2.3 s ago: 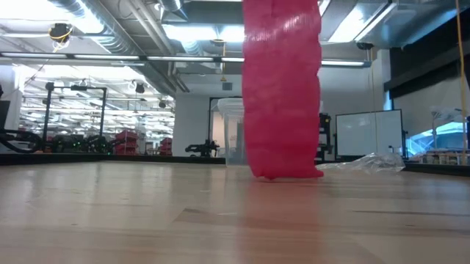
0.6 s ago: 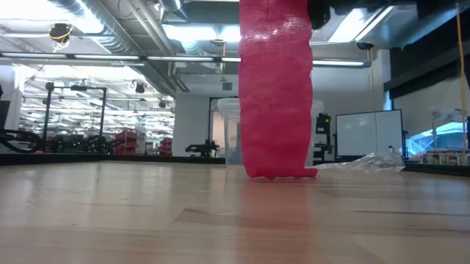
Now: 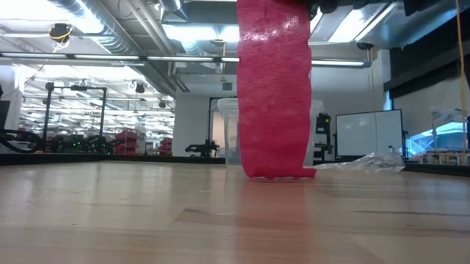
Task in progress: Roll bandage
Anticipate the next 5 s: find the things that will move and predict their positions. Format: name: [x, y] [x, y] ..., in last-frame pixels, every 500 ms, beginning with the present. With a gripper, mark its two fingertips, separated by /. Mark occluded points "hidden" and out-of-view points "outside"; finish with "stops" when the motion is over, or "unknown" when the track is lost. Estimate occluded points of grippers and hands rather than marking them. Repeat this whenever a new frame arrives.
red bandage: [274, 82] [301, 81] [395, 61] hidden hidden hidden hidden hidden hidden [314, 24] [304, 51]
robot's left gripper: outside outside outside outside outside outside outside outside outside outside [272, 15]/[272, 14]
robot's right gripper: outside outside outside outside outside outside outside outside [260, 51]/[260, 52] [258, 48]/[258, 66] [257, 51]/[258, 71]

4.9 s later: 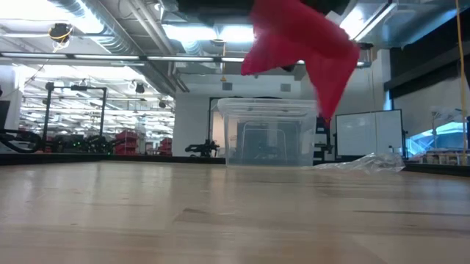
red bandage: [305, 45] [299, 65] [292, 111] [286, 85] [280, 58] [274, 40] [272, 54] [270, 69] [264, 77] [257, 81] [250, 85]
robot's left gripper: [276, 1]/outside [267, 28]/[267, 27] [271, 34]/[271, 33] outside outside outside outside outside outside outside outside
robot's right gripper: [259, 47]/[258, 68] [275, 50]/[277, 74] [268, 43]/[271, 63] outside [330, 26]/[322, 43] [313, 16]/[308, 38] [304, 47]/[311, 59] [323, 76]/[330, 78] [328, 13]/[322, 30] outside outside

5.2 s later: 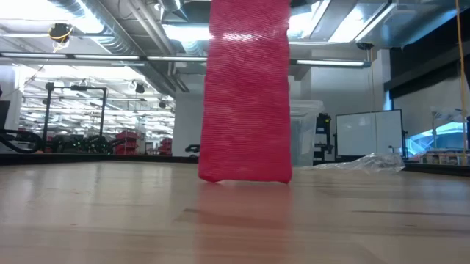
red bandage: [247, 87] [307, 82] [330, 79] [299, 78] [269, 77] [250, 76] [251, 77] [267, 73] [317, 55] [369, 41] hidden

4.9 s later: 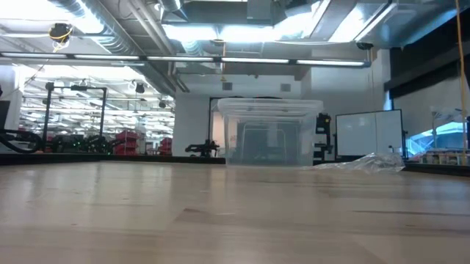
red bandage: hidden hidden hidden hidden [285, 6] [284, 20] [275, 21] [281, 26] [292, 37] [303, 49] [305, 45]
robot's left gripper: outside outside outside outside outside outside [256, 6]/[255, 7] outside outside outside outside
robot's right gripper: outside outside outside outside [272, 20]/[272, 22] [279, 32]/[278, 54] [281, 6]/[283, 32] [279, 9]/[285, 28] [307, 78]/[313, 87] [343, 7]/[339, 25] outside

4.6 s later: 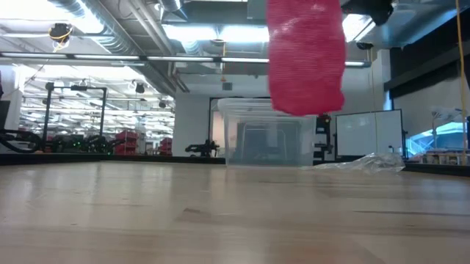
red bandage: [305, 51] [304, 44] [303, 37] [315, 38] [297, 50] [316, 37] [305, 40] [304, 41] [308, 41] hidden [315, 1]
robot's right gripper: outside/[340, 10] outside outside outside outside outside outside outside/[297, 10] outside outside outside

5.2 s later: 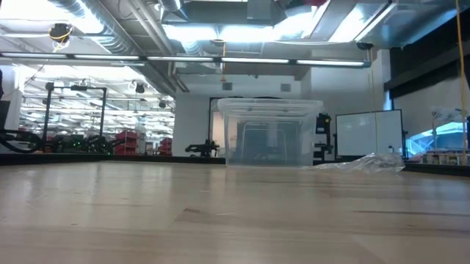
red bandage: [315, 1] hidden hidden hidden hidden [314, 3] [297, 31] [300, 32] [296, 70] [326, 73] [291, 72]
robot's left gripper: outside outside outside outside outside outside [276, 6]/[275, 8] [282, 9]/[281, 10] [273, 44]/[271, 44] [286, 55]/[285, 55] [291, 12]/[291, 11]
robot's right gripper: outside outside outside outside outside outside/[300, 12] [296, 25]/[295, 42] outside/[300, 14] [314, 55]/[320, 70] [301, 42]/[310, 56] [335, 23]/[338, 39]

